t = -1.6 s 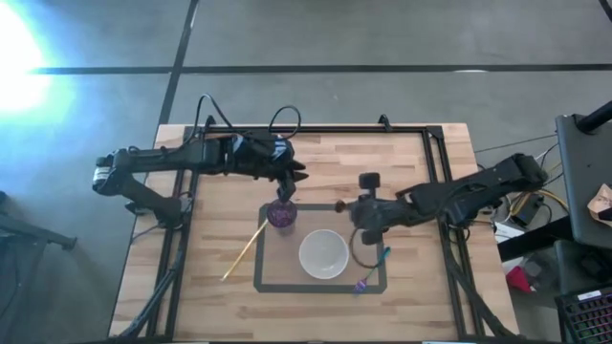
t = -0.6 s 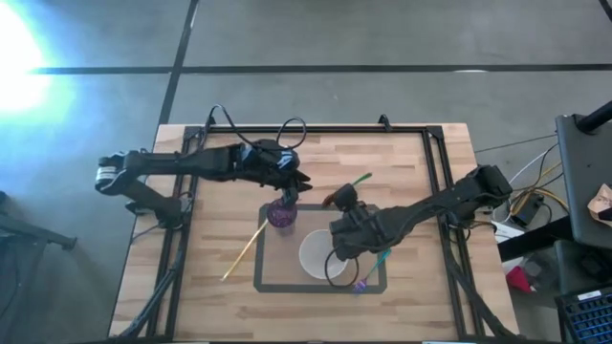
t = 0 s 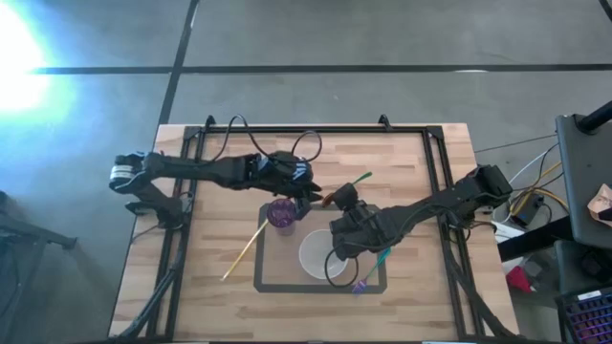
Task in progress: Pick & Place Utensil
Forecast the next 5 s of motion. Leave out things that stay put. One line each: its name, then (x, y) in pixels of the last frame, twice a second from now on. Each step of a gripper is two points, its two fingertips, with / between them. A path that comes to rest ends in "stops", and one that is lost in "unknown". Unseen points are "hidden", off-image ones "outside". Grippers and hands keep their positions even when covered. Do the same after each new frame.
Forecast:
gold spoon with green handle: (345, 189) (345, 187) (344, 187) (344, 189) (344, 193) (343, 197) (340, 191) (337, 179) (333, 169) (334, 172) (335, 187)
robot's left gripper: (320, 189)/(322, 195) (323, 193)/(325, 200) (324, 187)/(326, 193) (324, 189)/(324, 190) (324, 189)/(324, 189) (324, 191)/(324, 192) (321, 186)/(321, 186) (316, 175)/(316, 175) (312, 165)/(312, 165) (310, 166)/(310, 166) (318, 184)/(318, 184)
robot's right gripper: (339, 191)/(339, 191) (339, 188)/(339, 188) (339, 188)/(339, 188) (337, 188)/(337, 188) (337, 188)/(337, 188) (338, 190)/(336, 186) (339, 190)/(337, 183) (344, 187)/(345, 177) (356, 183)/(361, 171) (370, 196)/(375, 184) (355, 205)/(359, 195)

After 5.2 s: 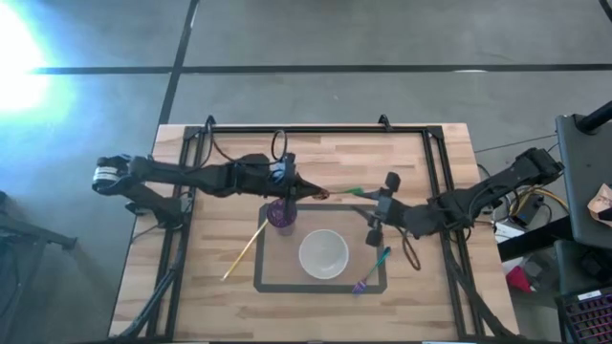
gold spoon with green handle: (336, 193) (335, 192) (334, 191) (333, 190) (333, 189) (333, 187) (333, 188) (335, 190) (339, 196) (346, 204) (352, 213)
robot's left gripper: (320, 188)/(320, 188) (318, 189)/(318, 189) (317, 187)/(317, 187) (317, 187)/(317, 187) (317, 186)/(317, 186) (317, 187)/(317, 187) (317, 187)/(317, 189) (315, 181)/(317, 190) (310, 179)/(312, 187) (294, 174)/(295, 183) (285, 184)/(285, 193)
robot's right gripper: (350, 205)/(354, 195) (347, 201)/(351, 191) (347, 198)/(352, 187) (346, 193)/(349, 183) (347, 187)/(348, 185) (347, 183)/(347, 183) (346, 185)/(346, 184) (346, 186)/(346, 186) (351, 187)/(351, 187) (368, 183)/(368, 183) (360, 197)/(360, 197)

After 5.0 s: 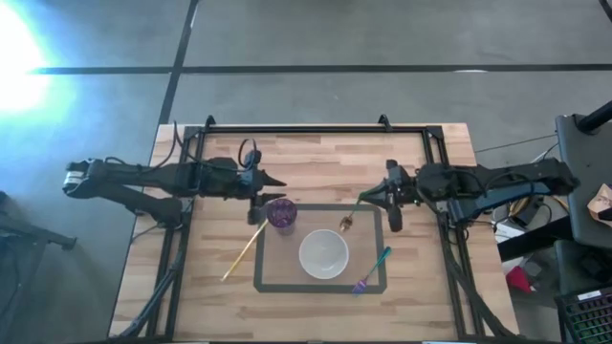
gold spoon with green handle: (352, 213) (341, 226) (330, 238) (326, 241) (325, 240) (325, 241) stops
robot's left gripper: (285, 184)/(285, 193) (279, 211)/(278, 219) (265, 224)/(264, 232) (247, 234)/(247, 242) (239, 240)/(240, 246) (240, 248)/(241, 253) (239, 247)/(240, 253) (238, 247)/(240, 253) (238, 247)/(239, 253) (233, 244)/(235, 250) (232, 241)/(234, 247)
robot's right gripper: (360, 197)/(360, 197) (347, 205)/(347, 205) (333, 217)/(333, 217) (327, 223)/(327, 223) (325, 221)/(325, 221) (325, 223)/(325, 223) (325, 223)/(325, 223) (326, 225)/(326, 223) (327, 226)/(327, 221) (331, 226)/(331, 221) (337, 218)/(337, 215)

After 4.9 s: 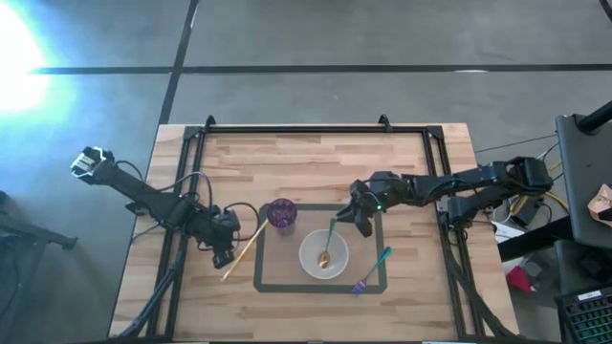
gold straw: (245, 249) (245, 249) (245, 249) (245, 249) (244, 249) (243, 248) (235, 235) (237, 213) (247, 192) (258, 185) (272, 190)
robot's left gripper: (232, 242)/(234, 248) (230, 241)/(234, 246) (239, 256)/(242, 261) (238, 257)/(242, 262) (238, 257)/(241, 261) (236, 257)/(236, 257) (219, 242)/(219, 242) (223, 229)/(223, 229) (236, 203)/(236, 203) (255, 194)/(255, 195) (265, 195)/(265, 195)
robot's right gripper: (336, 220)/(336, 216) (345, 211)/(345, 207) (353, 200)/(353, 196) stops

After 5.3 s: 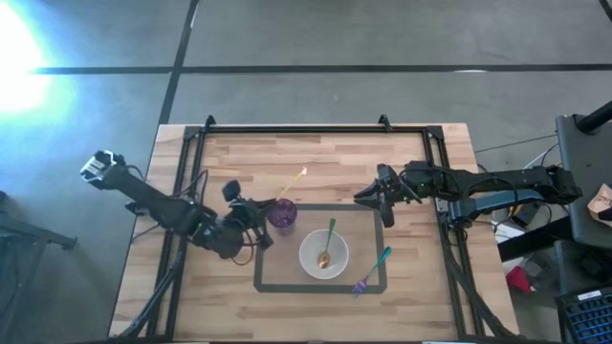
gold straw: (281, 195) (297, 197) (295, 193) (291, 192) (291, 192) (291, 192) (290, 192) (291, 193) (290, 209) (289, 222) (289, 222)
robot's left gripper: (276, 200)/(276, 200) (291, 208)/(291, 208) (295, 199)/(295, 199) (287, 205)/(287, 205) (284, 202)/(284, 202) (287, 206)/(287, 206) (287, 206)/(288, 207) (287, 205)/(288, 208) (287, 206)/(288, 207) (286, 205)/(286, 206) (284, 197)/(285, 204)
robot's right gripper: (354, 200)/(354, 197) (354, 201)/(354, 197) (354, 201)/(354, 197) (353, 200)/(353, 197) (353, 199)/(353, 195) (353, 199)/(353, 196) (353, 199)/(353, 195) (353, 199)/(353, 196) (342, 196)/(342, 191) (336, 204)/(335, 194) (353, 232)/(351, 221)

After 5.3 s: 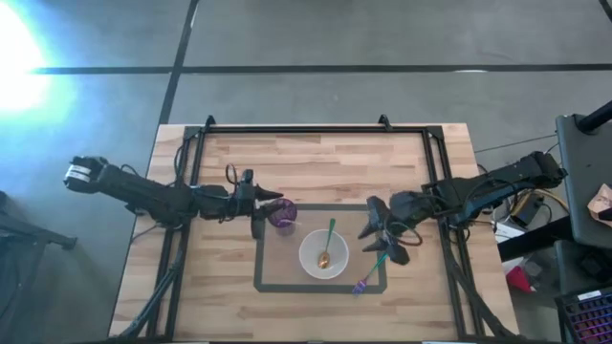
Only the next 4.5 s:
robot's left gripper: (283, 195)/(285, 203) (272, 192)/(274, 200) (265, 205)/(266, 214) (261, 224)/(261, 233) stops
robot's right gripper: (363, 250)/(359, 239) (371, 271)/(366, 260) (367, 282)/(362, 271) (369, 289)/(365, 278) (373, 283)/(369, 273) (375, 276)/(371, 265) (375, 273)/(373, 268) (375, 270)/(375, 269) (374, 270)/(374, 270) (366, 266)/(366, 266)

